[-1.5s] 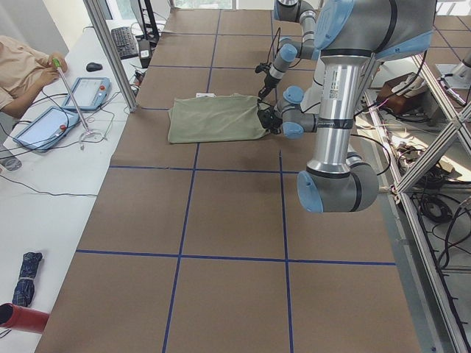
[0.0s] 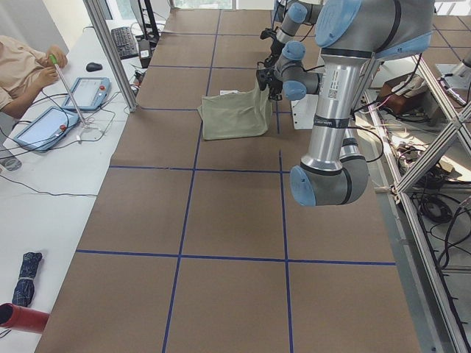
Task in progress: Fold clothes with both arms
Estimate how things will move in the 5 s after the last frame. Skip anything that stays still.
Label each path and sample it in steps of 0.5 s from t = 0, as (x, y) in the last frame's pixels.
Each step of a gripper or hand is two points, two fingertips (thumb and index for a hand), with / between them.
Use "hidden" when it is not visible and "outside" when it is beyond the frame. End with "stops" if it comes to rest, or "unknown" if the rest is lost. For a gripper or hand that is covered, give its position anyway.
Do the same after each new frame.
olive green shirt: (237, 114) (231, 115) (225, 116) (222, 116) stops
reacher stick with green handle: (71, 97) (71, 97) (71, 97) (71, 97) (71, 96) (71, 95) (71, 97) (70, 98) (64, 95) (58, 93) (55, 92)
hand on the left: (55, 69)/(58, 74) (55, 68)/(58, 73) (55, 67)/(58, 72) (54, 67)/(57, 71) (54, 66)/(57, 71) (54, 66)/(57, 72) (53, 68)/(56, 73) (50, 67)/(53, 72) (41, 64)/(45, 68) (33, 61)/(37, 63) (29, 60)/(33, 61)
hand on the right: (50, 56)/(54, 61) (49, 55)/(54, 60) (49, 54)/(54, 60) (48, 53)/(54, 58) (47, 50)/(52, 56) (45, 49)/(50, 54) (44, 50)/(49, 55) (41, 50)/(45, 55) (34, 49)/(35, 54) (27, 48)/(25, 52) (24, 48)/(21, 51)
robot's left gripper: (270, 99)/(270, 98) (237, 107)/(237, 106) (220, 119)/(220, 118) (212, 125)/(212, 124) (211, 128)/(211, 121) (209, 129)/(212, 115) stops
robot's right gripper: (264, 74)/(265, 74) (236, 83)/(237, 83) (216, 95)/(216, 95) (208, 96)/(208, 95) (202, 96)/(206, 92) (204, 98)/(210, 90) (219, 109)/(222, 99) (216, 109)/(219, 98) (198, 104)/(201, 92) (184, 94)/(188, 83) (188, 98)/(193, 88)

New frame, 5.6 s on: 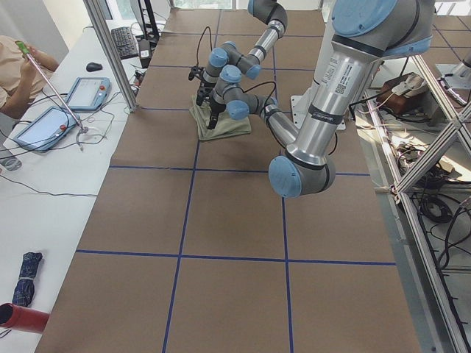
reacher stick with green handle: (54, 91) (59, 93) (63, 94) stops
hand on the left: (29, 60)/(33, 61) (31, 60)/(35, 62) (32, 60)/(38, 63) (32, 61)/(37, 63) (31, 61)/(36, 63) (31, 61)/(36, 63) (31, 61)/(37, 64) (32, 61)/(37, 64) (32, 62)/(38, 66) (32, 64)/(38, 68) (32, 66)/(38, 69)
robot's left gripper: (209, 129)/(212, 115) (209, 129)/(212, 115) (209, 129)/(212, 115) (210, 129)/(213, 115) (210, 131)/(209, 117) (207, 131)/(204, 120) (207, 131)/(204, 120) (205, 132)/(202, 122) (203, 129)/(203, 128) stops
robot's right gripper: (199, 106)/(202, 99) (198, 103)/(199, 102) (192, 97)/(192, 97) (188, 98)/(191, 92) (186, 93)/(191, 84) stops

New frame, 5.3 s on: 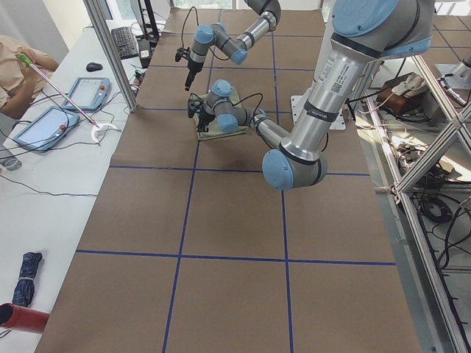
reacher stick with green handle: (65, 96) (57, 101) (50, 106) (51, 108) (55, 109) (56, 109) (54, 108) stops
hand on the left: (32, 68)/(38, 71) (28, 72)/(34, 75) (24, 76)/(30, 79) (25, 76)/(30, 79) (27, 75)/(33, 79) (28, 76)/(33, 80) (27, 76)/(32, 81) stops
robot's left gripper: (197, 132)/(197, 126) (186, 144)/(194, 131) (183, 187)/(193, 169) (194, 215)/(203, 194) (210, 234)/(219, 211) (218, 250)/(225, 224) (219, 253)/(224, 227) (216, 250)/(222, 224) stops
robot's right gripper: (187, 90)/(191, 80) (185, 68)/(186, 58) (197, 30)/(196, 23) (213, 21)/(213, 14) (218, 16)/(218, 10) (224, 12)/(224, 5) stops

